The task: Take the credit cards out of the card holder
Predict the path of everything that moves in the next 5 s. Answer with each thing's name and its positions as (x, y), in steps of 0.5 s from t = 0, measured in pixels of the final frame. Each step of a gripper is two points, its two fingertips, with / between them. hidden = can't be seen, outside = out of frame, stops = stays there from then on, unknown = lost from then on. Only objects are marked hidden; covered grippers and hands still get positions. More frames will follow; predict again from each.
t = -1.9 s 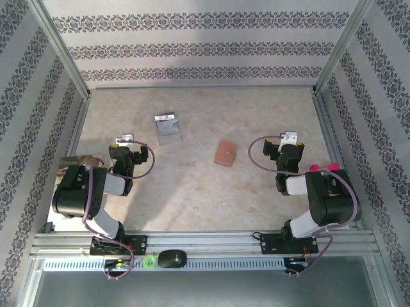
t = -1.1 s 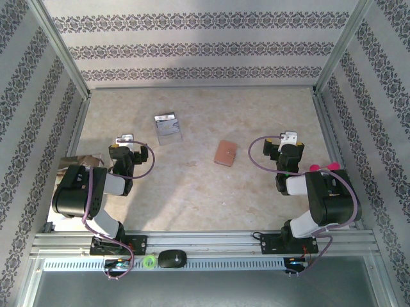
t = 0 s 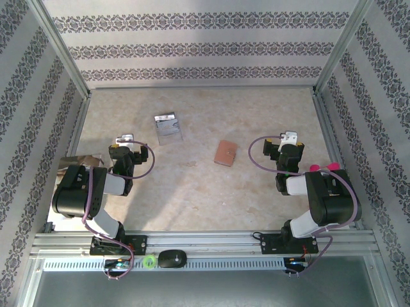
clear card stand with cards: (168, 129) (168, 129) (168, 129) (168, 129) (168, 129) (172, 129) (186, 133) (194, 137) stops
robot's left gripper: (119, 145)/(141, 144) (108, 133)/(131, 128) (114, 132)/(128, 119) (141, 117)/(153, 108) (148, 117)/(160, 108) (158, 123)/(169, 115) (174, 127)/(184, 120) (182, 130)/(192, 123) (163, 130)/(172, 123) (164, 138)/(174, 132) (171, 138)/(181, 133)
robot's right gripper: (271, 140)/(294, 143) (280, 120)/(303, 127) (272, 132)/(287, 146) (238, 130)/(256, 138) (238, 130)/(256, 138) (244, 125)/(262, 133) (244, 126)/(262, 135) (241, 131)/(257, 140) (236, 138)/(249, 146) stops

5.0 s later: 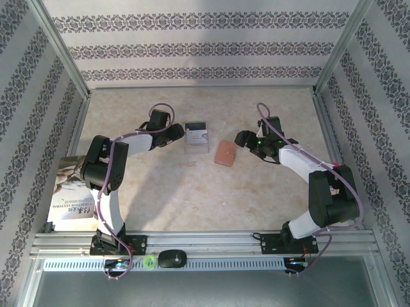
pinkish-brown leather card holder: (225, 153) (225, 153) (225, 153) (225, 153) (224, 152) (233, 151) (211, 125) (199, 124) (188, 124) (188, 128) (191, 138)
robot's left gripper: (171, 138)/(181, 133) (159, 131)/(172, 123) (148, 139)/(162, 129) (147, 139)/(158, 129) (154, 142)/(165, 133) (165, 147)/(176, 140) (178, 136)/(183, 132) (181, 126)/(182, 127) (184, 128)/(184, 128) (187, 134)/(187, 133) (190, 145)/(191, 145)
robot's right gripper: (237, 140)/(250, 148) (231, 145)/(242, 152) (228, 159)/(237, 165) (226, 160)/(233, 164) (228, 161)/(229, 162) (233, 157)/(233, 157) (214, 134)/(214, 134) (196, 134)/(197, 134) (195, 133)/(195, 133) (206, 129)/(214, 131) (193, 134)/(203, 136)

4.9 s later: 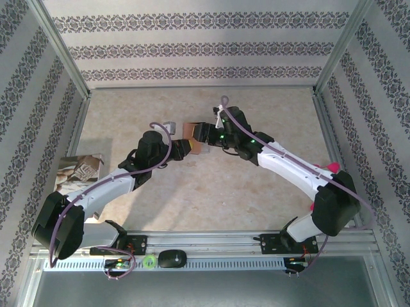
pinkish-brown leather card holder: (192, 138) (190, 139) (189, 139) (190, 141) (192, 140) (190, 137) (188, 133) (190, 135) (199, 143) (207, 152) (203, 164)
robot's left gripper: (190, 143)/(191, 143) (189, 145)/(191, 145) (187, 144)/(189, 144) (186, 144)/(188, 144) (189, 144)/(190, 144) (190, 141)/(191, 141) (184, 136)/(185, 136) (186, 136)/(186, 136) (185, 137)/(188, 137) (166, 135)/(178, 134) (138, 145)/(156, 138)
robot's right gripper: (195, 132)/(205, 134) (190, 138)/(198, 140) (191, 137)/(195, 138) (199, 140)/(199, 141) (219, 136)/(227, 138) (202, 130)/(211, 130) (201, 133)/(206, 133) (195, 134)/(200, 134) (196, 137)/(196, 137) (211, 155)/(213, 155) (202, 170)/(203, 169)

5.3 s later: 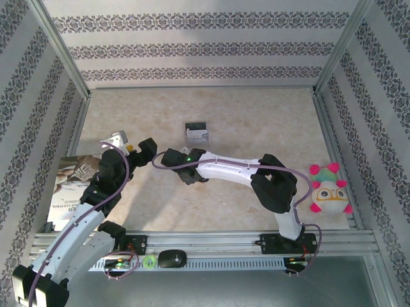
robot's left gripper: (133, 146)/(152, 140) (136, 147)/(155, 141) (138, 147)/(156, 142) (139, 147)/(157, 142) (164, 158)/(177, 156) (176, 170)/(186, 170) (181, 171)/(187, 171) (180, 173)/(186, 172) (180, 172)/(187, 172) (164, 169)/(173, 168) (160, 172)/(169, 170)
robot's right gripper: (192, 175)/(200, 169) (189, 180)/(202, 173) (184, 177)/(201, 170) (192, 175)/(201, 171) (208, 173)/(209, 173) (212, 174)/(214, 174) (210, 174)/(216, 175) (215, 169)/(227, 170) (193, 167)/(205, 164) (190, 174)/(204, 168) (188, 176)/(202, 169)

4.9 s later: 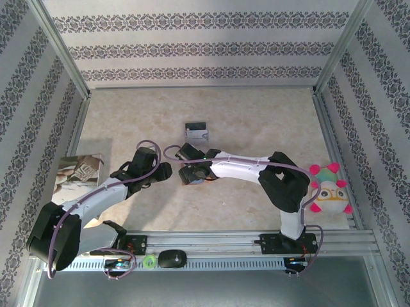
pinkish-brown leather card holder: (200, 172) (200, 172) (200, 172) (200, 172) (199, 172) (199, 171) (199, 171) (204, 170) (212, 170) (219, 169) (213, 169)
robot's left gripper: (160, 171)/(169, 169) (161, 172)/(169, 171) (166, 174)/(175, 172) (171, 172)/(180, 171) (169, 171)/(179, 169) (172, 176)/(182, 175) (177, 174)/(184, 173) (181, 174)/(185, 173) (182, 173)/(190, 172) (183, 173)/(192, 172) (187, 173)/(193, 172)
robot's right gripper: (187, 176)/(201, 168) (191, 176)/(200, 171) (199, 172)/(201, 171) (193, 175)/(206, 170) (190, 176)/(202, 171) (197, 173)/(200, 172) (196, 173)/(200, 172) (208, 172)/(218, 171) (215, 170)/(228, 170) (215, 170)/(221, 169) (205, 171)/(207, 171)

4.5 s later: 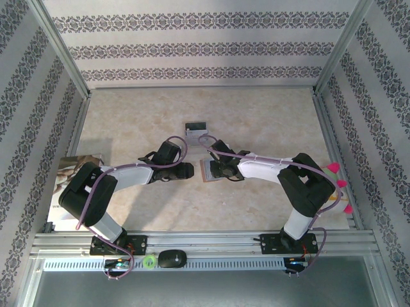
pinkish-brown leather card holder: (219, 169) (213, 169) (207, 169) stops
robot's right gripper: (215, 170)/(221, 169) (206, 171)/(207, 171) (201, 171)/(211, 171) (220, 170)/(232, 170) (199, 168)/(214, 163) (201, 175)/(215, 168) (220, 170)/(233, 168) (237, 160)/(246, 161) (203, 165)/(206, 165) (208, 168)/(211, 169) (205, 169)/(208, 170)

